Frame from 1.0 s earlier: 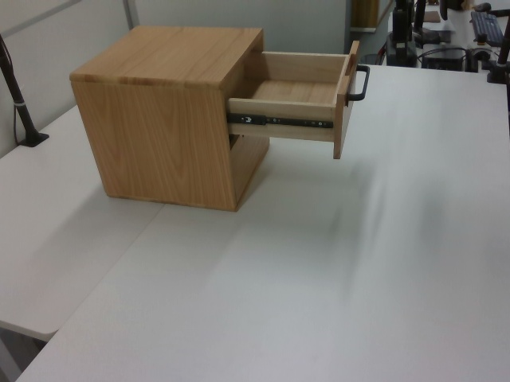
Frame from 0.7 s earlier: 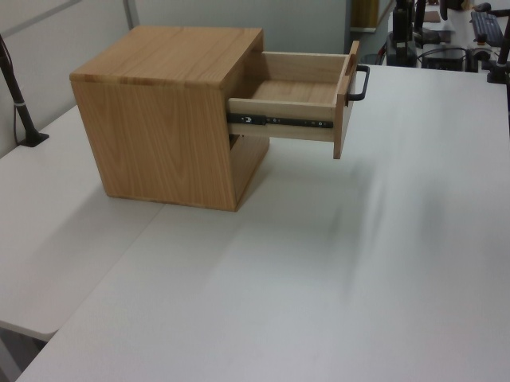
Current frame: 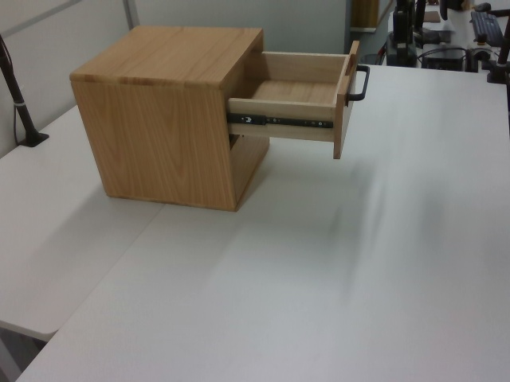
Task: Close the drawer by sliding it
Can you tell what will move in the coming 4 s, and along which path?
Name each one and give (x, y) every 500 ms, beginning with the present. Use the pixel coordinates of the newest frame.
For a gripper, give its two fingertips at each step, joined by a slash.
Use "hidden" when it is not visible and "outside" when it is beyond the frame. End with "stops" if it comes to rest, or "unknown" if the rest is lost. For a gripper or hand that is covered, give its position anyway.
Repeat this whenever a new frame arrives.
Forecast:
wooden drawer with black handle: (296, 97) (296, 97) (296, 97) (260, 95) (224, 92) (203, 91) (198, 91) stops
gripper: (408, 43)/(403, 57) (413, 63)/(413, 64) (379, 91)/(379, 91) (330, 91)/(330, 91) (290, 89)/(290, 89) (262, 87)/(261, 88) (274, 83)/(273, 83) (376, 59)/(372, 66) (397, 40)/(386, 54)

